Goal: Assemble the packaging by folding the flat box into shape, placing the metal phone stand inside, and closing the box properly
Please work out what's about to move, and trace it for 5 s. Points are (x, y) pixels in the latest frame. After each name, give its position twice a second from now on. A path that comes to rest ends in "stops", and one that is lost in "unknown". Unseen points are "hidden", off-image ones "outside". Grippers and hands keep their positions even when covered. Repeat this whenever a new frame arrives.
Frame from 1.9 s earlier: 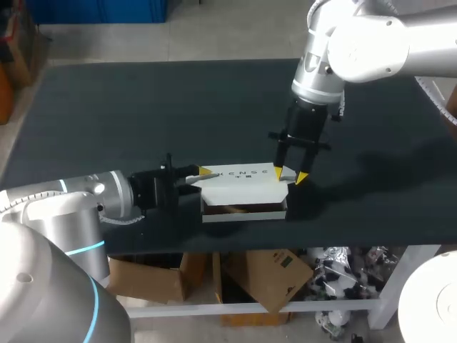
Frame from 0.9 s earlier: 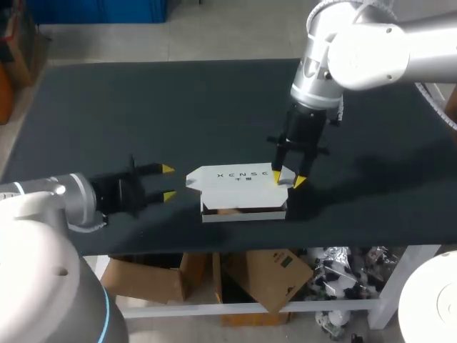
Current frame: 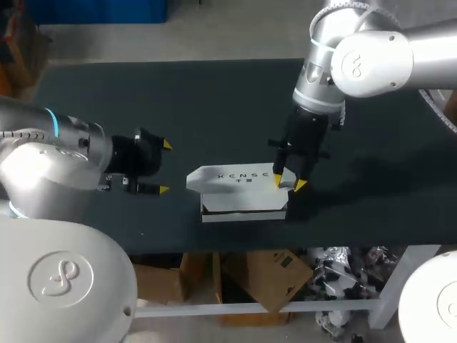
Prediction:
robot's left gripper: (164, 166) (165, 158) (169, 142) (170, 139) (176, 143) (179, 144) (183, 145) (188, 149) (190, 153) (198, 160) (199, 160)

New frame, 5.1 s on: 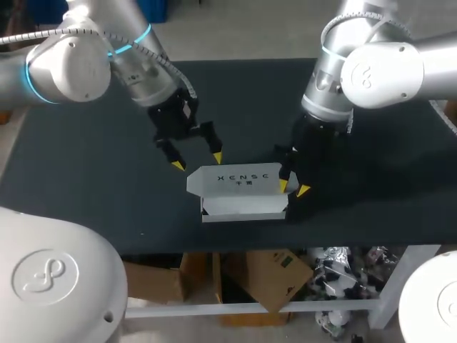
robot's left gripper: (199, 160) (199, 164) (202, 173) (202, 180) (203, 181) (204, 182) (205, 182) (206, 182) (206, 184) (206, 185) (207, 188)
robot's right gripper: (294, 189) (295, 190) (295, 190) (295, 189) (296, 189) (297, 188) (300, 179) (295, 180) (292, 181) (292, 183) (293, 185)

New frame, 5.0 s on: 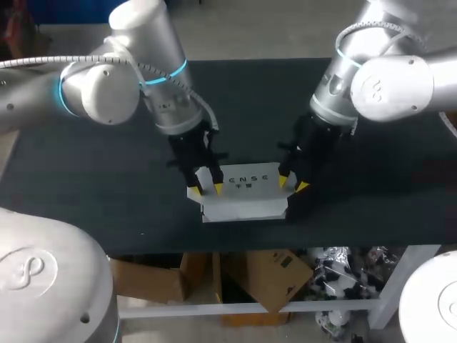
robot's left gripper: (207, 188) (206, 190) (204, 191) (205, 193) (207, 193) (206, 193) (204, 194) stops

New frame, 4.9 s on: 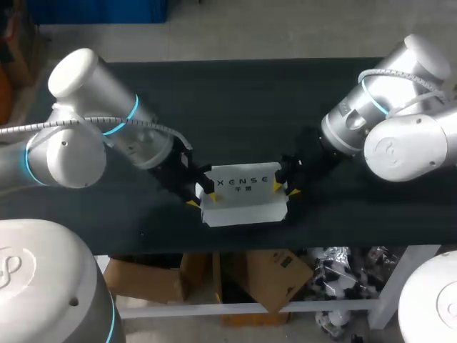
white cardboard box: (243, 194) (243, 194) (243, 194) (243, 194) (243, 194) (243, 193) (243, 193) (243, 191) (243, 189) stops
robot's left gripper: (203, 197) (205, 195) (205, 195) (204, 196) (205, 195) (205, 195) (205, 193) (205, 189) (204, 187) (204, 184) (205, 181)

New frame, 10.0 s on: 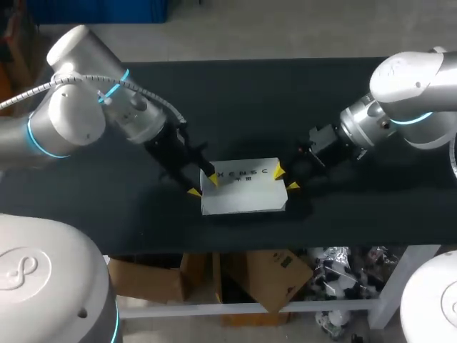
robot's left gripper: (205, 185) (205, 179) (205, 177) stops

